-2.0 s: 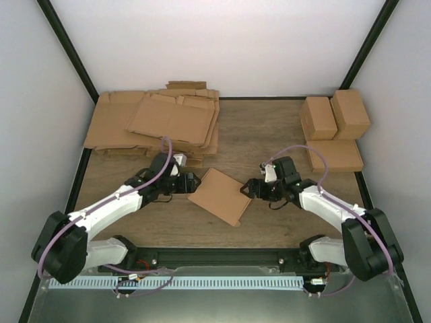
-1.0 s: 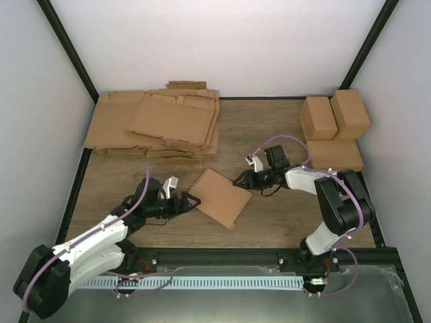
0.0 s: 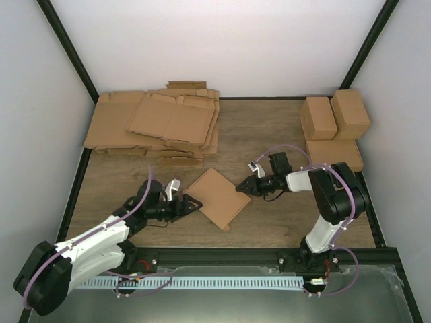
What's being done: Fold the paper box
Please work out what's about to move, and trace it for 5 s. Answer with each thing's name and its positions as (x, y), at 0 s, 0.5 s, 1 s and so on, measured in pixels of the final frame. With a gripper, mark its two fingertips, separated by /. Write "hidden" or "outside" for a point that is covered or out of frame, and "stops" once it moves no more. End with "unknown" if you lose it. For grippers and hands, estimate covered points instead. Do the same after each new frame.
brown cardboard box: (218, 198) (221, 189) (224, 185) (221, 186) (220, 187) (220, 187) (221, 187) (221, 187) (220, 185) (221, 184) (222, 181)
robot's left gripper: (191, 211)/(202, 205) (194, 210)/(198, 207) (210, 199)/(210, 199) (216, 191)/(217, 191) (196, 186)/(213, 182) (197, 184)/(205, 182) (200, 187)/(204, 186) (199, 188)/(202, 188) (199, 187)/(199, 187) (198, 187)/(198, 187) (190, 194)/(195, 191)
robot's right gripper: (237, 189)/(240, 190) (240, 185)/(243, 186) (241, 183)/(245, 185) (239, 179)/(244, 181) (243, 191)/(250, 195) (241, 191)/(249, 195) (241, 191)/(248, 195) (241, 191)/(248, 195) (239, 191)/(246, 195) (237, 192)/(239, 193) (237, 182)/(237, 182)

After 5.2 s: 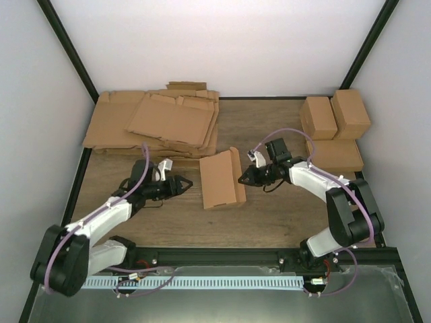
brown cardboard box: (223, 179) (219, 181) (218, 185) (217, 188) (215, 191) stops
robot's left gripper: (183, 187)/(192, 183) (173, 169)/(186, 167) (174, 165)/(187, 164) (182, 181)/(192, 179) (179, 187)/(189, 185) (176, 180)/(187, 178) (174, 181)/(185, 179) (177, 183)/(186, 181) (174, 177)/(183, 176) (171, 169)/(181, 170) (173, 159)/(185, 166)
robot's right gripper: (239, 181)/(239, 181) (231, 180)/(231, 180) (232, 180)/(232, 180) (222, 191)/(224, 189) (218, 189)/(218, 188) (216, 189)/(217, 189) (214, 190)/(216, 186) (208, 196)/(214, 185) (209, 199)/(215, 189) (214, 199)/(219, 190) (218, 196)/(223, 188)

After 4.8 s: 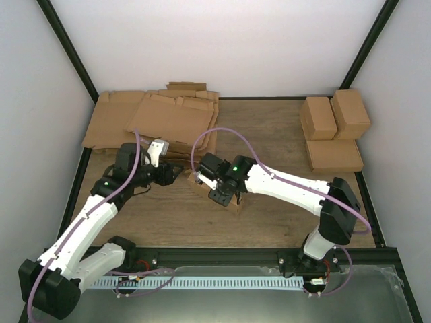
robot's left gripper: (172, 164)/(183, 167) (178, 161)/(188, 169) (187, 165)/(190, 169) (185, 166)/(190, 172) (186, 171)/(188, 173) (188, 175)/(188, 175) (188, 174)/(188, 174) (190, 178)/(190, 178) stops
robot's right gripper: (217, 196)/(222, 188) (218, 196)/(223, 188) (218, 196)/(222, 188) (218, 196)/(222, 188) (217, 196)/(221, 188) (216, 196)/(222, 187) (215, 196)/(220, 186) (215, 196)/(222, 185) (211, 189)/(222, 175) (230, 186)/(250, 179) (246, 197)/(263, 195)

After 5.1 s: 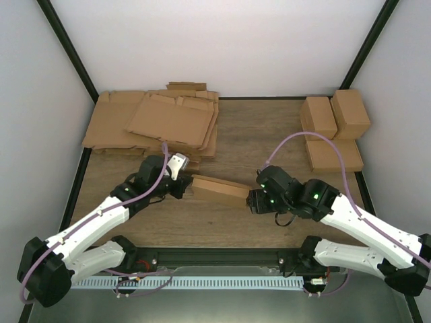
robot's right gripper: (248, 200)/(264, 198) (246, 195)/(255, 195) (247, 192)/(251, 192) (249, 194)/(253, 194) (250, 193)/(263, 193) (253, 189)/(260, 189) (255, 188)/(255, 188) stops

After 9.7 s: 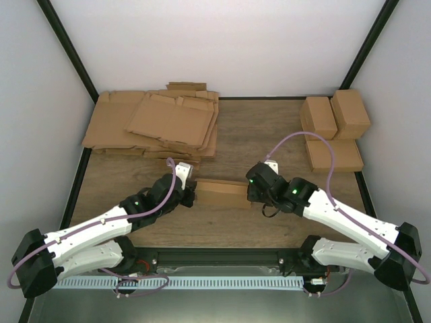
robot's left gripper: (196, 183)/(196, 183) (196, 183)/(196, 183) (196, 183)/(197, 183) (196, 185)/(197, 185) (197, 189)/(197, 189) (195, 191)/(198, 191) (181, 187)/(201, 184) (187, 196)/(198, 182) (190, 198)/(196, 179) (193, 197)/(197, 179) (195, 191)/(198, 180)

